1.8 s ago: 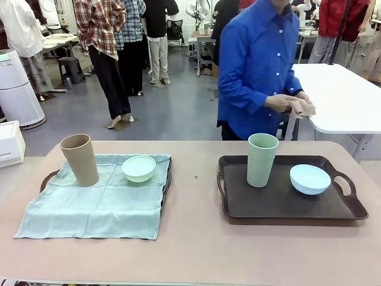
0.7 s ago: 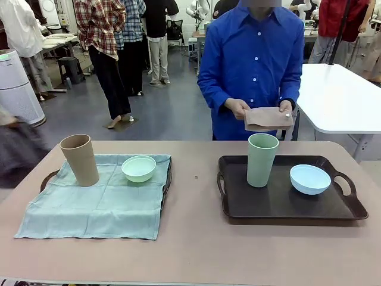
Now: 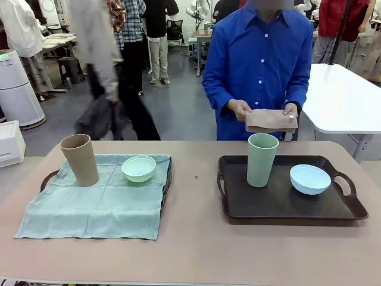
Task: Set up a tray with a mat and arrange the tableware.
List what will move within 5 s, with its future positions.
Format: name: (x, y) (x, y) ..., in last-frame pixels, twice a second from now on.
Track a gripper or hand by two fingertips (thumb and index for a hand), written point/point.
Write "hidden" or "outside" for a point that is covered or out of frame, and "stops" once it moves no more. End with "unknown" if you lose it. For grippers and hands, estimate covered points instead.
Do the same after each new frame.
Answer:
beige cloth mat: (271, 120) (260, 118) (249, 115) (246, 110) (253, 107) (253, 105) (252, 104) (254, 105) (264, 109) stops
hand on the left: (251, 111)/(247, 119) (243, 105)/(240, 113) (236, 98)/(232, 106) (249, 87)/(245, 92) (259, 81)/(256, 89) (255, 80)/(253, 88) (248, 81)/(247, 88) (248, 81)/(249, 88) (259, 79)/(263, 88) (259, 77)/(263, 89) (257, 82)/(264, 89)
hand on the right: (285, 114)/(291, 117) (273, 114)/(279, 119) (262, 113)/(267, 121) (267, 119)/(269, 124) (264, 80)/(262, 90) (266, 76)/(265, 85) (271, 82)/(270, 88) (271, 83)/(272, 89) (266, 79)/(269, 85) (259, 82)/(263, 87) (260, 82)/(264, 87)
robot's left gripper: outside outside outside (37, 80)/(30, 97) (78, 99)/(70, 93) (128, 114)/(119, 105) (126, 114)/(118, 106) (149, 109)/(143, 98) (190, 123)/(192, 107) (207, 137)/(212, 122) (226, 145)/(231, 131)
robot's right gripper: outside outside outside outside outside outside/(372, 158) outside/(372, 158) outside/(361, 152) outside/(348, 156) (360, 159)/(329, 155) (348, 161)/(319, 157)

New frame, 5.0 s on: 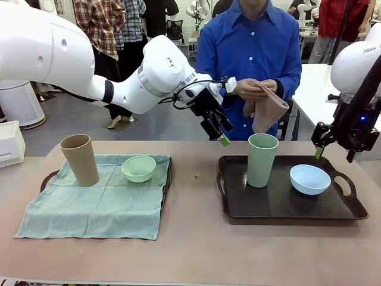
tall green cup: (261, 160) (261, 160) (261, 160) (261, 160) (261, 161) (262, 161) (263, 162) (265, 159) (266, 154) (268, 147) (271, 131)
light blue bowl: (310, 179) (310, 179) (310, 179) (310, 179) (310, 179) (310, 179) (311, 179) (310, 173) (308, 165) (310, 157) (321, 149)
beige cloth mat: (267, 107) (255, 106) (266, 106) (257, 106) (249, 105) (246, 105) (262, 107) (258, 108) (250, 108) (245, 108) (251, 104)
hand on the left: (257, 82)/(264, 89) (252, 79)/(260, 85) (224, 79)/(228, 85) (236, 75)/(237, 81) (247, 70)/(246, 76) (256, 67)/(252, 73) (251, 71)/(249, 77) (250, 73)/(247, 79) (249, 75)/(246, 81) (243, 74)/(241, 81) (220, 69)/(221, 75)
hand on the right: (260, 82)/(264, 87) (262, 79)/(266, 83) (301, 77)/(300, 82) (284, 75)/(282, 80) (267, 74)/(265, 79) (258, 73)/(255, 77) (277, 72)/(274, 76) (272, 73)/(270, 77) (263, 74)/(260, 78) (261, 73)/(258, 78) (291, 62)/(284, 71)
robot's left gripper: (226, 145)/(231, 131) (230, 145)/(233, 132) (239, 147)/(242, 131) (241, 163)/(245, 146) (250, 165)/(253, 149) (254, 170)/(259, 155) (261, 173)/(265, 159) (268, 170)/(269, 166) (265, 171)/(268, 158) (268, 160)/(271, 148) (275, 146)/(276, 130)
robot's right gripper: (348, 161)/(319, 157) (348, 161)/(319, 157) (342, 167)/(314, 163) (346, 174)/(319, 170) (342, 180)/(315, 177) (332, 182)/(318, 180) (322, 179)/(322, 179) (321, 177)/(320, 177) (321, 177)/(320, 177) (325, 158)/(323, 158) (340, 146)/(339, 146)

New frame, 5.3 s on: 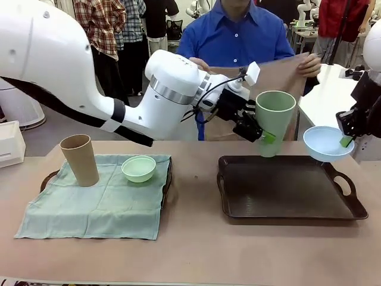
tall green cup: (273, 122) (266, 121) (266, 122) (266, 121) (266, 121) (266, 121) (266, 121) (266, 121) (263, 125) (259, 147) (258, 159)
light blue bowl: (329, 144) (332, 140) (332, 141) (332, 141) (332, 141) (332, 141) (332, 141) (332, 141) (329, 145) (317, 161) (310, 170)
beige cloth mat: (255, 102) (271, 108) (281, 154) (291, 180) (293, 198) stops
hand on the left: (206, 65)/(210, 71) (208, 69)/(211, 75) (217, 156)/(218, 161) (226, 189)/(226, 195) (219, 184)/(211, 201) (224, 158)/(216, 169) (224, 144)/(218, 147) (228, 134)/(227, 138) (236, 133)/(234, 137) (254, 119)/(251, 124) (259, 122)/(258, 125)
hand on the right: (308, 56)/(300, 66) (335, 68)/(333, 76) (354, 153)/(351, 159) (367, 185)/(372, 195) (364, 183)/(370, 193) (335, 156)/(339, 163) (318, 142)/(322, 147) (294, 133)/(297, 137) (280, 138)/(283, 141) (288, 140)/(291, 145) (289, 141)/(292, 146)
robot's left gripper: (274, 140)/(275, 122) (267, 138)/(267, 119) (268, 139)/(268, 120) (268, 139)/(268, 120) (268, 139)/(269, 120) (269, 138)/(269, 119) (269, 138)/(269, 119) (268, 138)/(269, 119) (263, 142)/(264, 124) (260, 162)/(262, 145) (258, 173)/(262, 157)
robot's right gripper: (346, 145)/(344, 145) (349, 142)/(347, 142) (349, 142)/(347, 142) (349, 142)/(347, 142) (349, 142)/(347, 142) (349, 142)/(347, 142) (349, 142)/(347, 142) (349, 142)/(347, 142) (347, 148)/(346, 148) (333, 164)/(332, 164) (325, 171)/(324, 171)

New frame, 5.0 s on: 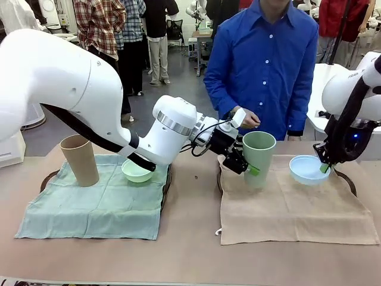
hand on the left: (259, 122)/(258, 125) (251, 119)/(249, 123) (243, 116)/(240, 121) (239, 115)/(237, 120) (238, 115)/(236, 120) (238, 114)/(236, 120) (240, 115)/(239, 120) (241, 115)/(240, 119) (237, 116)/(236, 120) (218, 126)/(216, 130) (202, 134)/(199, 138)
hand on the right: (289, 141)/(292, 146) (280, 140)/(283, 145) (272, 139)/(274, 143) (268, 138)/(270, 143) (267, 138)/(269, 143) (268, 138)/(270, 143) (269, 138)/(271, 143) (270, 138)/(272, 143) (269, 138)/(272, 143) (265, 136)/(267, 142) (260, 135)/(263, 141)
robot's left gripper: (258, 173)/(262, 157) (260, 173)/(264, 158) (260, 176)/(264, 160) (257, 179)/(262, 161) (255, 175)/(256, 159) (242, 175)/(242, 161) (216, 164)/(211, 151) (184, 124)/(169, 112) (153, 114)/(134, 104) (147, 115)/(127, 105) (148, 115)/(128, 105)
robot's right gripper: (325, 171)/(324, 171) (325, 178)/(324, 178) (325, 178)/(324, 178) (331, 177)/(318, 176) (334, 173)/(323, 171) (346, 158)/(335, 157) (367, 146)/(353, 145) outside/(362, 134) outside/(363, 136) stops

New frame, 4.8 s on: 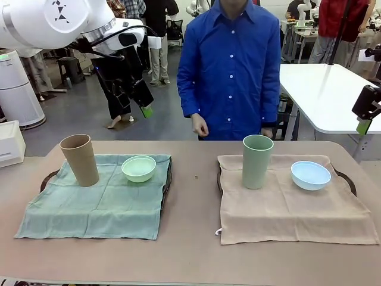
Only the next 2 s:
hand on the left: (207, 132)/(204, 136) (194, 137)/(192, 140) (197, 137)/(194, 141) stops
robot's left gripper: (148, 115)/(128, 106) (148, 115)/(128, 105) (122, 125)/(99, 119) (81, 100)/(60, 108) (10, 47)/(13, 79)
robot's right gripper: outside/(362, 133) outside/(362, 134) outside/(367, 137) outside outside

